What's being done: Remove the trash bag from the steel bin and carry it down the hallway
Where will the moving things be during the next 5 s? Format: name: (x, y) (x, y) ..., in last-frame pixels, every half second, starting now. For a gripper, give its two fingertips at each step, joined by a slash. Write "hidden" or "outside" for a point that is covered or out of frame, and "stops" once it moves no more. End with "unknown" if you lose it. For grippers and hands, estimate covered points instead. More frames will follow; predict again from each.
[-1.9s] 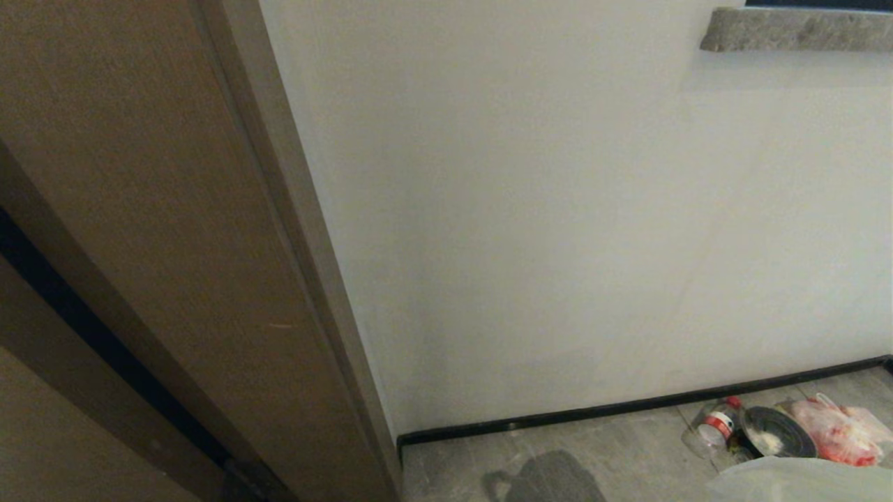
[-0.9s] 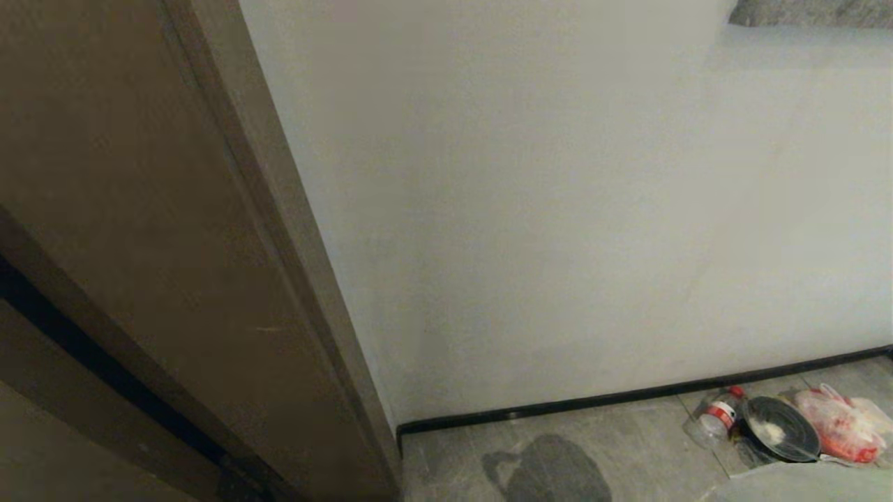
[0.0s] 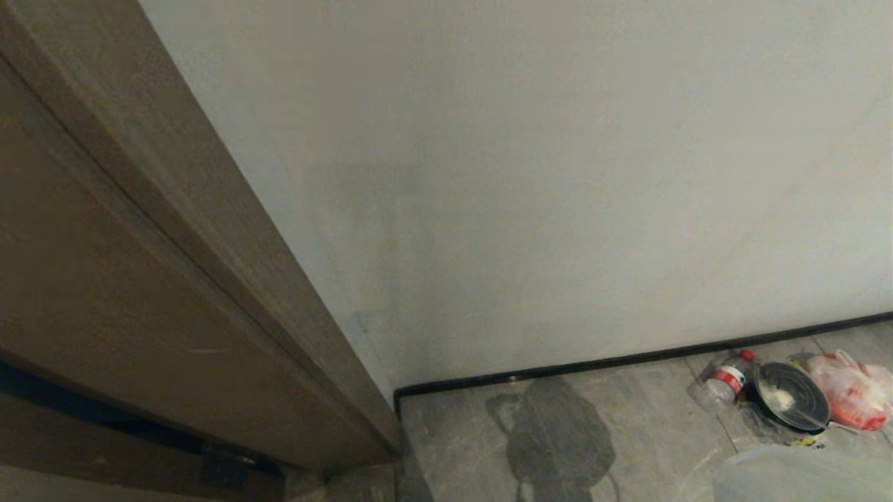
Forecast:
white plastic trash bag with green print: (806, 488) (819, 483) (790, 455) (751, 420) (711, 385) (689, 390) (670, 400) (652, 408) (632, 409) (616, 399) (619, 400)
robot's right gripper: outside outside outside (803, 365)/(805, 364) (725, 347)/(726, 346) (677, 352)/(678, 351) (663, 363)/(664, 362) (651, 376)/(653, 375) (636, 392)/(652, 379) (630, 392)/(665, 366) (697, 363)/(699, 362)

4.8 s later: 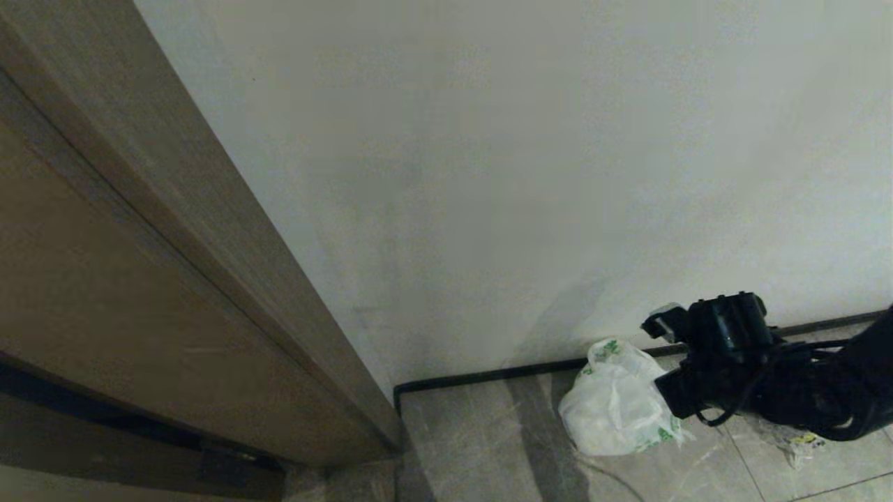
white plastic trash bag with green print: (619, 400) (619, 400) (619, 400) (619, 400) (619, 400) (619, 400) (618, 407) (615, 423) (614, 441) (613, 460) (613, 464)
robot's right gripper: (657, 379)/(685, 364) (771, 361)/(773, 361) outside outside outside stops

